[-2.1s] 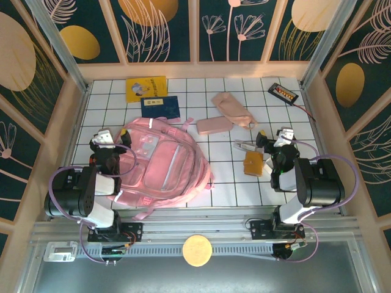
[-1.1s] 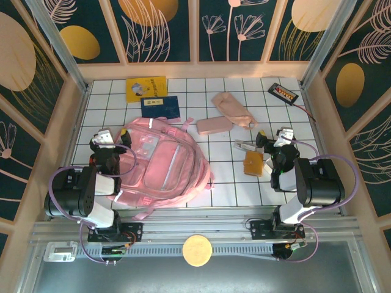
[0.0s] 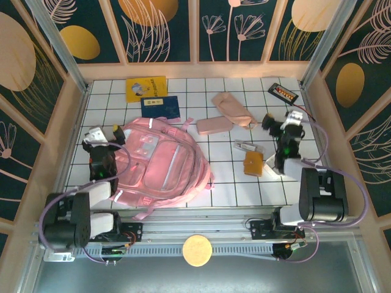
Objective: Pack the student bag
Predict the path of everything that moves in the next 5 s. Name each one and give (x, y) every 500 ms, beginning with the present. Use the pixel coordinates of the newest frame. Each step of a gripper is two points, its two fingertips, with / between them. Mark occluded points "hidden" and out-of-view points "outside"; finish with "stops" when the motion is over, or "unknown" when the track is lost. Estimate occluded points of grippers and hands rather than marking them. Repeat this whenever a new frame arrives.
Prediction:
pink backpack: (158, 164) (158, 164) (158, 164) (158, 164) (157, 164) (157, 164) (156, 162) (156, 156) (156, 150) (156, 146) (157, 146)
robot's left gripper: (92, 134)/(113, 126) (105, 140)/(119, 126) (135, 155)/(143, 138) (150, 159)/(154, 144) (172, 148)/(184, 142) (174, 161)/(187, 162) (177, 157)/(178, 157) (173, 93)/(173, 93) (170, 89)/(170, 89) (157, 131)/(157, 131) (158, 134)/(158, 134)
robot's right gripper: (270, 115)/(291, 121) (241, 101)/(257, 109) (189, 138)/(204, 142) (189, 147)/(202, 151) (191, 145)/(197, 146) (190, 142)/(195, 144) (195, 141)/(195, 141) (203, 116)/(203, 116) (205, 106)/(205, 106) (213, 111)/(223, 113) (208, 136)/(212, 129)

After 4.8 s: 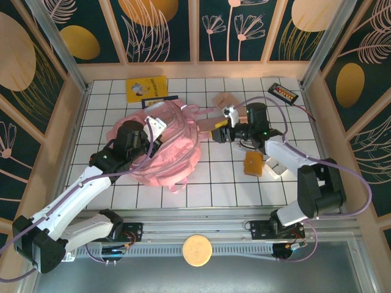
pink backpack: (157, 145) (157, 147) (156, 148) (155, 148) (155, 148) (153, 149) (152, 149) stops
robot's left gripper: (158, 131)/(158, 131) (155, 135)/(155, 135) (153, 134)/(153, 134) (151, 134)/(151, 134) (150, 133)/(150, 134) (146, 135)/(146, 135) stops
robot's right gripper: (209, 132)/(216, 126) (201, 139)/(203, 129) (196, 141)/(197, 132) (195, 139)/(196, 135) (195, 135)/(195, 135) (201, 138)/(201, 137) (200, 141)/(200, 141) (200, 141)/(200, 141) (196, 142)/(198, 133) (190, 142)/(193, 133) (192, 137)/(192, 137)

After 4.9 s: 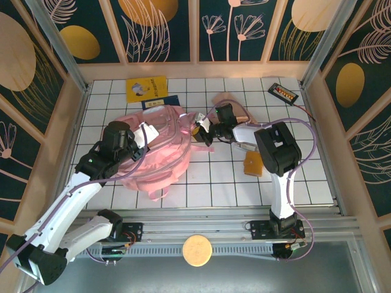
robot's left gripper: (145, 135)/(145, 135) (141, 132)/(141, 132) (140, 130)/(140, 130) (140, 130)/(140, 130) (140, 130)/(140, 130) (139, 131)/(139, 131) (137, 131)/(138, 131) (136, 130)/(136, 130) (135, 129)/(135, 129) (137, 130)/(137, 130) (149, 130)/(149, 130)
robot's right gripper: (191, 136)/(191, 136) (194, 139)/(194, 139) (187, 143)/(191, 127) (186, 139)/(188, 130) (187, 133)/(187, 133) (189, 138)/(191, 132) (186, 138)/(187, 128) (184, 135)/(184, 133) (185, 137)/(185, 137) (189, 147)/(189, 147) (188, 156)/(188, 156)

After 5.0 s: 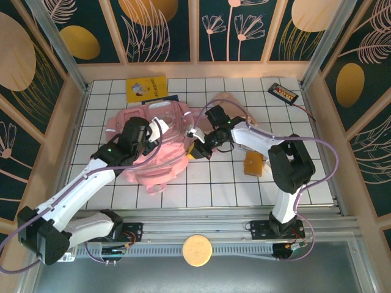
pink backpack: (150, 143) (158, 134) (165, 129) (170, 126) (168, 126) (172, 130) (173, 130) (173, 128) (169, 125) (165, 124) (163, 127)
robot's left gripper: (149, 130)/(149, 130) (166, 124)/(166, 124) (179, 114)/(179, 114) (183, 109)/(183, 109) (180, 111)/(180, 111) (179, 118)/(179, 118) (176, 115)/(176, 115) (175, 116)/(175, 116) (145, 96)/(157, 98) (160, 125)/(170, 125) (158, 138)/(169, 137)
robot's right gripper: (188, 156)/(188, 155) (191, 154)/(192, 153) (196, 147)/(196, 147) (202, 133)/(203, 133) (183, 145)/(184, 145) (198, 129)/(205, 133) (200, 131)/(208, 136) (194, 124)/(197, 126) (178, 103)/(178, 103) (168, 104)/(168, 105) (167, 111)/(168, 111)

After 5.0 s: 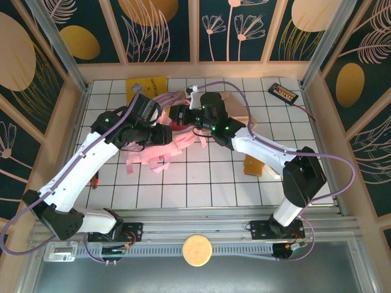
pink backpack: (163, 127) (162, 129) (162, 128) (164, 126) (172, 128) (172, 125) (178, 124) (183, 125) (185, 132) (187, 132) (188, 131)
dark blue notebook: hidden hidden hidden (173, 107) (186, 107) (186, 107) hidden (188, 107) stops
robot's left gripper: (158, 138)/(169, 137) (160, 143)/(170, 141) (162, 138)/(162, 138) (147, 138)/(147, 138) (143, 139)/(143, 139) (147, 133)/(147, 133) (163, 131)/(163, 131) (158, 130)/(158, 130) (154, 128)/(154, 128) (160, 149)/(168, 148) (168, 148)/(175, 150)
robot's right gripper: (167, 111)/(168, 111) (166, 112)/(166, 112) (165, 112)/(165, 112) (177, 114)/(178, 114) (188, 115)/(188, 115) (181, 107)/(187, 111) (177, 111)/(177, 111) (185, 115)/(185, 116) (186, 123)/(186, 123) (185, 115)/(186, 115) (186, 114)/(186, 114)

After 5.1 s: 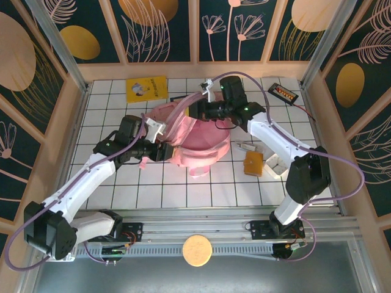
pink backpack: (188, 131) (187, 130) (186, 129) (185, 130) (183, 134) (184, 133) (193, 138) (202, 145) stops
robot's left gripper: (167, 147)/(174, 150) (169, 144)/(175, 149) (172, 147)/(172, 147) (155, 148)/(155, 148) (137, 143)/(137, 143) (118, 107)/(143, 113) (138, 104)/(161, 113) (125, 106)/(146, 103) (121, 103)/(136, 94) (163, 103)/(174, 97) (167, 101)/(178, 96)
robot's right gripper: (185, 114)/(186, 114) (182, 112)/(183, 112) (182, 112)/(183, 112) (186, 113)/(186, 113) (186, 111)/(187, 111) (182, 101)/(182, 101) (186, 110)/(187, 111) (228, 127)/(246, 136) (210, 80)/(224, 89) (202, 82)/(213, 90) (198, 94)/(209, 99)

